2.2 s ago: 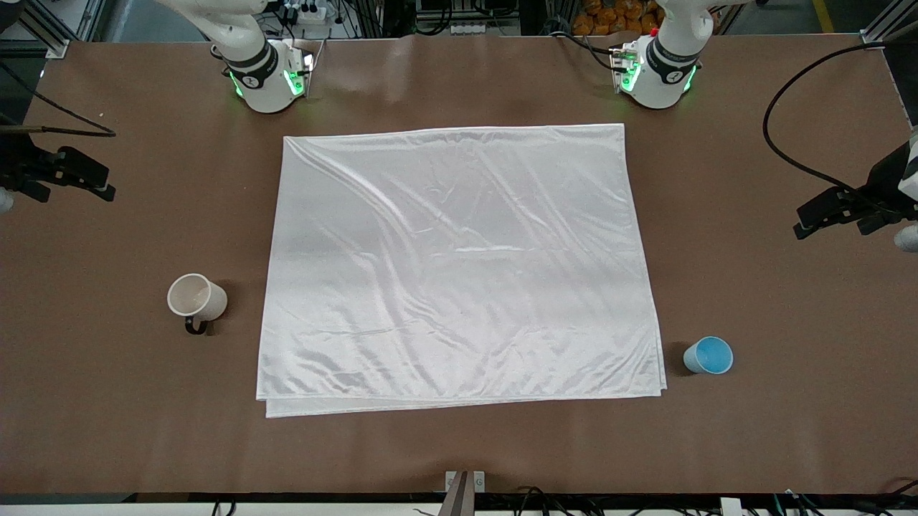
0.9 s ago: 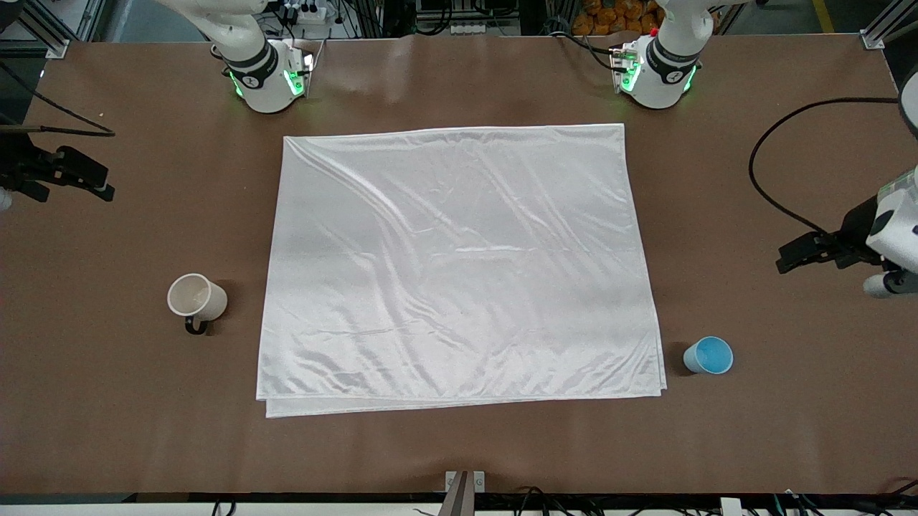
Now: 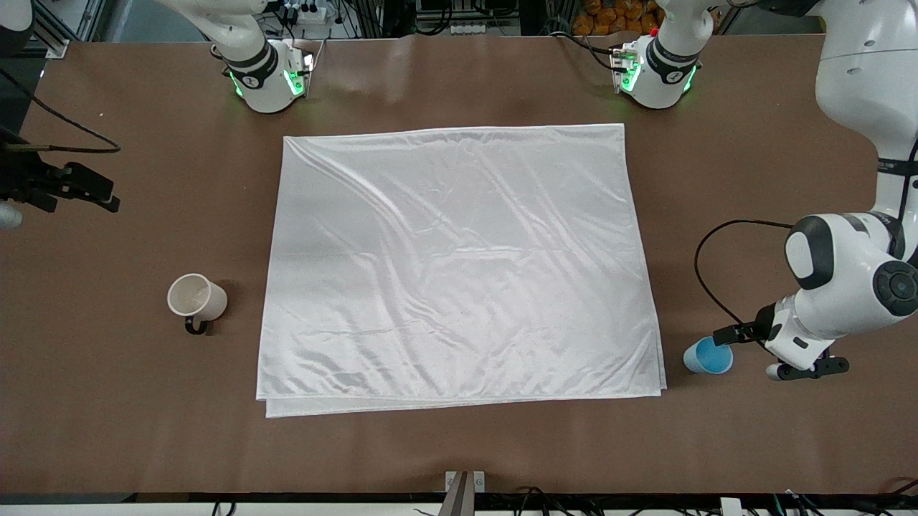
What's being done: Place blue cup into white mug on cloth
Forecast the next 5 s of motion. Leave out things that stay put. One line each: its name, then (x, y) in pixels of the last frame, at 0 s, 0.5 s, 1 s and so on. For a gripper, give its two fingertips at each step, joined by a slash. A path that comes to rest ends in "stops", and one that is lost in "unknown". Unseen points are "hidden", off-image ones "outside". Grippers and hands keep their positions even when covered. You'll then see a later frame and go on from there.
blue cup: (709, 355) (709, 355) (709, 355) (706, 357) (723, 359) (725, 335) (722, 305) (719, 274) (701, 259) (680, 249) (672, 245)
white mug with black handle: (197, 300) (197, 300) (197, 300) (197, 300) (197, 300) (198, 299) (201, 298) (203, 297) (227, 295) (257, 293) (317, 280)
robot's left gripper: (718, 342)/(757, 336) (714, 354)/(751, 348) (707, 357)/(729, 354) (713, 358)/(715, 358) (732, 366)/(734, 366) (744, 332)/(746, 332) (746, 298)/(748, 298) (737, 279)/(739, 279) (718, 267)/(721, 267) (691, 259)/(693, 260) (687, 258)/(689, 259)
robot's right gripper: (58, 207)/(116, 207) (67, 229)/(121, 230) (84, 267)/(133, 270) (122, 299)/(165, 303) (151, 318)/(190, 321) (170, 324)/(207, 327) (182, 320)/(213, 319) (199, 319)/(203, 318) (206, 318)/(210, 318) (244, 318)/(248, 318) (316, 304)/(321, 305)

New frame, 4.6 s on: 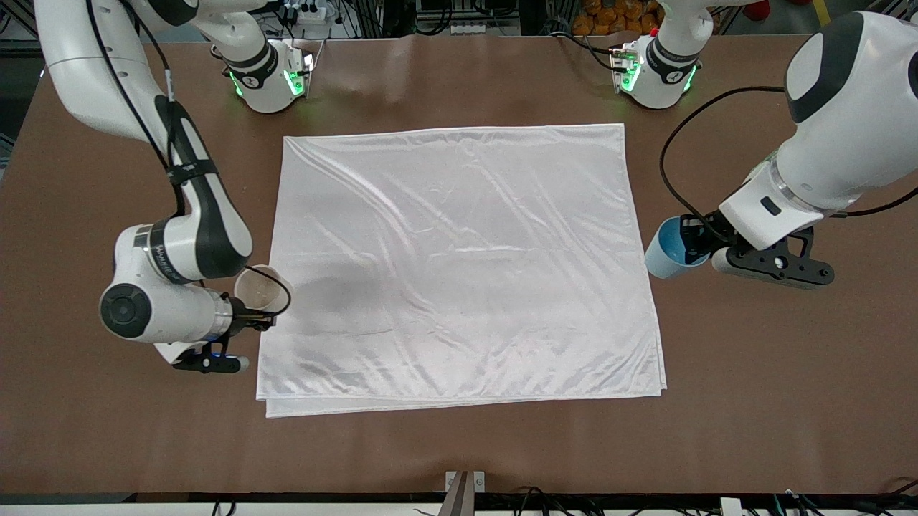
blue cup: (676, 247) (671, 244) (661, 239) (645, 231) (603, 225) (545, 220) (487, 215) (453, 225) (440, 243) (443, 257) (445, 258)
white mug with black handle: (262, 292) (330, 277) (384, 267) (421, 259) (437, 258) (441, 260) stops
robot's left gripper: (689, 259)/(691, 259) (687, 258)/(689, 259) (674, 249)/(676, 250) (660, 245)/(662, 245) (630, 234)/(632, 235) (572, 220)/(575, 220) (498, 216)/(500, 216) (465, 223)/(467, 223) (455, 251)/(457, 251) stops
robot's right gripper: (259, 317)/(264, 317) (328, 303)/(332, 303) (378, 296)/(382, 297) (416, 286)/(420, 287) (434, 286)/(438, 287) (429, 286)/(444, 290) (403, 295)/(438, 307) (346, 318)/(382, 330) (296, 338)/(332, 347) (255, 342)/(292, 345) (221, 341)/(260, 341)

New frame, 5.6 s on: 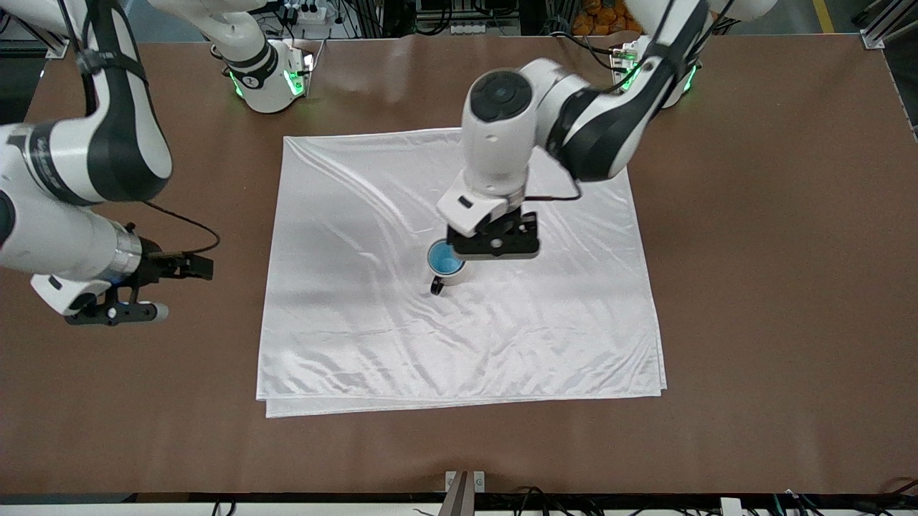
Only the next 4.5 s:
robot's left gripper: (467, 251)/(514, 250) (671, 223)/(735, 213) (800, 240)/(857, 227) (804, 248)/(859, 235) (800, 254)/(853, 241) (805, 248)/(861, 239) (792, 245)/(850, 240) (800, 244)/(859, 238) (802, 238)/(862, 233) (801, 232)/(862, 227)
robot's right gripper: (158, 276)/(207, 273) (100, 205)/(159, 200) (83, 190)/(144, 184) (80, 200)/(142, 194) stops

